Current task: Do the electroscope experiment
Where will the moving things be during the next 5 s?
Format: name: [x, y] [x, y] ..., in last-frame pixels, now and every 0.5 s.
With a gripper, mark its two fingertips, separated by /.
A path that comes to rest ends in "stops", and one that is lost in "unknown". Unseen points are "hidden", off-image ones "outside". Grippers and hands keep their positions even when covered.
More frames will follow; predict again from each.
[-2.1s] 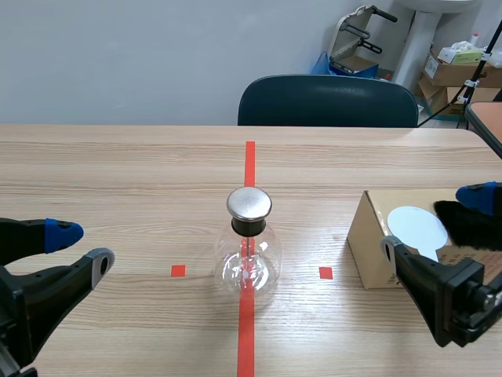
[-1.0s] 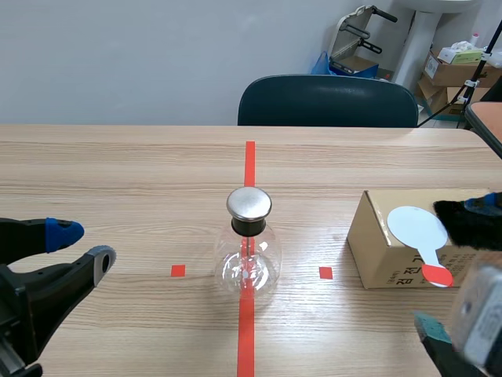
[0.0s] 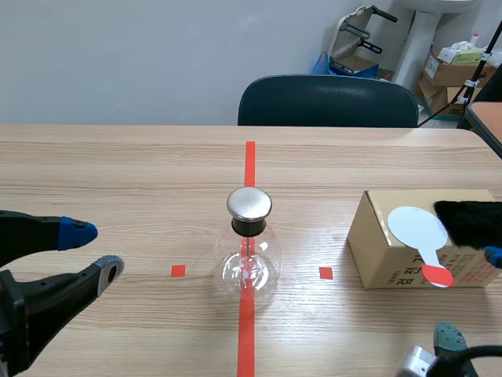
robot's left gripper: [98, 236]/[119, 260] [126, 258]/[141, 290] [134, 271]/[146, 309] [133, 272]/[145, 311] stops
robot's right gripper: [442, 331]/[489, 264] [431, 318]/[472, 255] [421, 295]/[460, 233] [412, 301]/[445, 241] [408, 300]/[440, 241] [412, 293]/[435, 250] [419, 287]/[436, 257] [428, 271]/[428, 270] stops

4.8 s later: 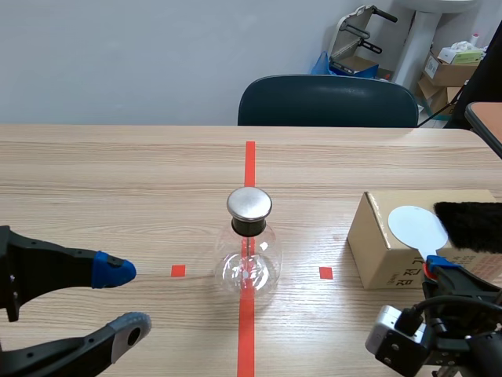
white round paddle with red grip: [421, 238] [421, 238] [421, 238] [421, 238] [421, 238] [416, 230] [389, 191] [365, 173] [352, 176] [350, 177] [351, 182]
robot's left gripper: [133, 276]/[145, 314] [133, 276]/[145, 314] [133, 276]/[145, 314] [133, 276]/[145, 314] [136, 272]/[149, 309] [135, 265]/[150, 300] [134, 273]/[149, 311] [144, 262]/[163, 297] [153, 265]/[154, 266] [168, 275]/[168, 275] [183, 292]/[183, 292]
robot's right gripper: [430, 271]/[430, 270] [430, 271]/[430, 270] [430, 271]/[430, 270] [430, 271]/[430, 270] [430, 271]/[430, 270] [429, 260]/[430, 259] [400, 215]/[401, 214] [369, 200]/[370, 199] [360, 206]/[360, 205] [360, 201]/[361, 200] [356, 216]/[357, 215]

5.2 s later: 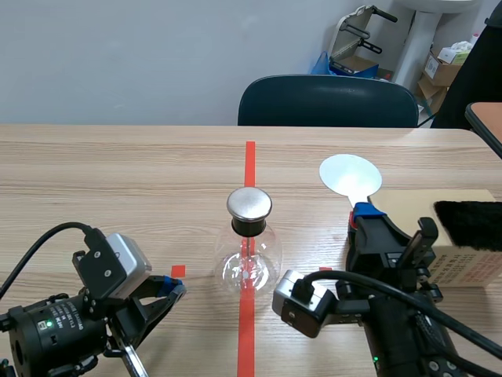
robot's left gripper: [185, 289]/[185, 289] [206, 301]/[206, 301] [198, 283]/[198, 283] [195, 281]/[195, 281] stops

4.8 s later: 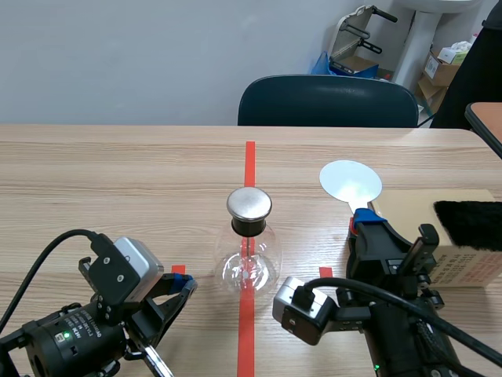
white round paddle with red grip: [353, 192] [346, 189] [319, 192] [281, 202] [258, 209] [268, 207] [291, 200] [368, 189] [391, 192] [330, 193] [272, 206]
robot's right gripper: [359, 222]/[359, 221] [353, 220]/[353, 220] [330, 224]/[330, 223] [290, 234]/[290, 233] [278, 242]/[278, 241] [278, 242]/[278, 241] [304, 231]/[304, 230] [370, 220]/[371, 219] [391, 221]/[392, 220] [337, 223]/[338, 222] [282, 240]/[282, 239]

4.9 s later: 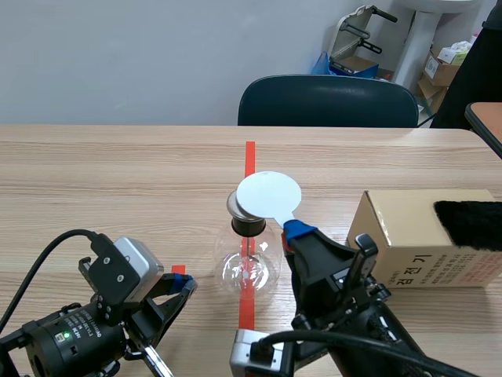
white round paddle with red grip: [274, 205] [263, 209] [255, 212] [284, 201] [341, 192] [383, 191] [390, 191] [390, 191] [389, 191] [411, 189] [449, 187]
robot's left gripper: [194, 283]/[194, 283] [194, 283]/[194, 283] [194, 283]/[194, 283] [194, 283]/[194, 283] [194, 283]/[194, 283] [194, 283]/[194, 283] [194, 283]/[194, 283] [194, 283]/[194, 283] [194, 283]/[194, 283] [197, 280]/[197, 281] [191, 298]/[208, 327]
robot's right gripper: [290, 236]/[290, 235] [274, 244]/[274, 243] [274, 244]/[274, 243] [288, 237]/[288, 236] [350, 221]/[350, 220] [389, 221]/[390, 220] [390, 221]/[391, 220] [390, 221]/[391, 220] [390, 221]/[391, 220] [381, 219]/[382, 218] [451, 228]/[452, 226]

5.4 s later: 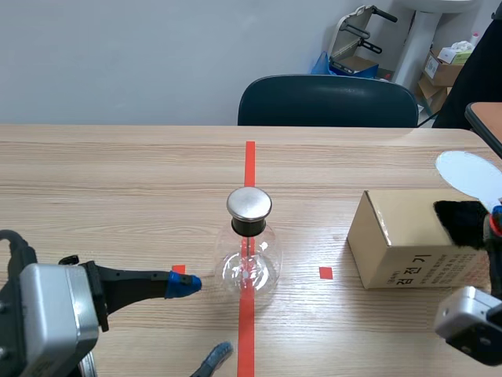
white round paddle with red grip: [476, 185] [500, 212] [500, 231] [500, 240] [500, 237] hidden [497, 243] [468, 248] [462, 247] [479, 242] [497, 236]
robot's left gripper: [201, 292]/[226, 342] [192, 289]/[219, 343] [189, 282]/[217, 332] stops
robot's right gripper: [495, 221]/[497, 220] outside outside outside outside outside [492, 284]/[493, 284] [472, 287]/[473, 286] [479, 283]/[479, 282] [495, 278]/[496, 278] outside

